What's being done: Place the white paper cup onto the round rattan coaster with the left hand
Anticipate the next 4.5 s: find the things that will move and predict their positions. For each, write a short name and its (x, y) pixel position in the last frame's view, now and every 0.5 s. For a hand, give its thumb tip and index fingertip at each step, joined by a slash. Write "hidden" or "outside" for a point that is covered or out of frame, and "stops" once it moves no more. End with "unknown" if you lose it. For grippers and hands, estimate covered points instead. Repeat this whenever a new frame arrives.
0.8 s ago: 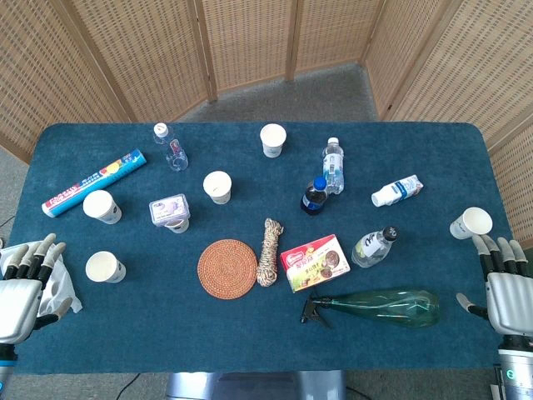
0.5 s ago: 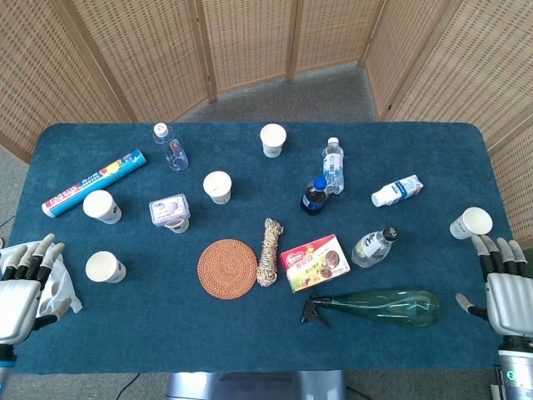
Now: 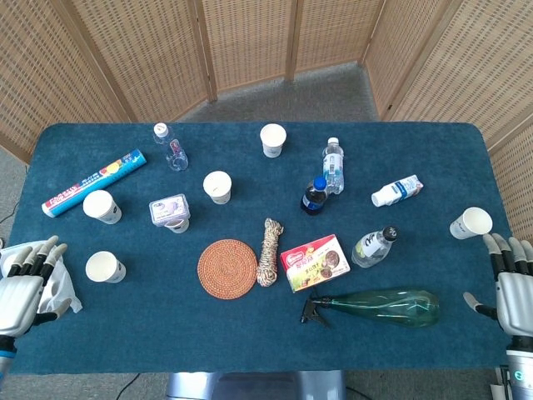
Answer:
white paper cup: (105, 267) (105, 267) (105, 267) (111, 267) (134, 263) (182, 257) (222, 262) stops
left robot hand: (69, 301)/(65, 246) (87, 290)/(81, 240) (109, 283)/(105, 235) (117, 279)/(116, 240) (140, 271)/(141, 237) (188, 265)/(192, 230) (223, 273)/(236, 235) (230, 276)/(242, 231) (217, 275)/(229, 225) (170, 277)/(182, 225)

